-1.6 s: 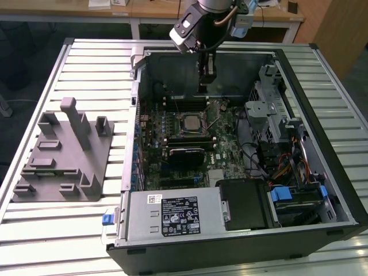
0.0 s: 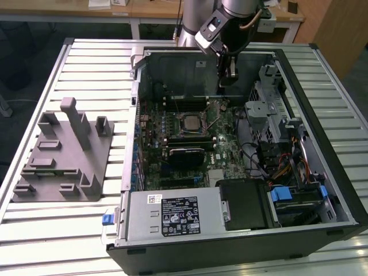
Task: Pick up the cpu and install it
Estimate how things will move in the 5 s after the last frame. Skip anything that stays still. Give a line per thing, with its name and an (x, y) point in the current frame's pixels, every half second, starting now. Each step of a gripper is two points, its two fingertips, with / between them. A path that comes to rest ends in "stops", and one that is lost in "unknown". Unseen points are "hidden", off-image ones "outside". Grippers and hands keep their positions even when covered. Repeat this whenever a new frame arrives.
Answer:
black robot gripper: (221, 95)/(220, 93) (222, 96)/(221, 94) (223, 97)/(222, 95) (224, 98)/(223, 97) (224, 99)/(224, 98) (225, 100)/(225, 99) (226, 102)/(225, 100) (226, 104)/(226, 102) (226, 107)/(226, 105) (226, 109)/(226, 107) (226, 110)/(225, 108)

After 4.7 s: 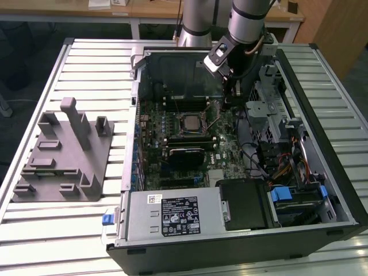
metal CPU socket cover frame: (210, 114) (210, 114) (210, 114) (208, 114) (206, 114) (204, 113) (202, 113) stops
black robot gripper: (226, 109)/(225, 108) (226, 110)/(225, 108) (225, 110)/(225, 109) (221, 111)/(221, 109) (217, 111)/(216, 109) (212, 111)/(211, 109) (207, 111)/(207, 109) (205, 111)/(204, 109) stops

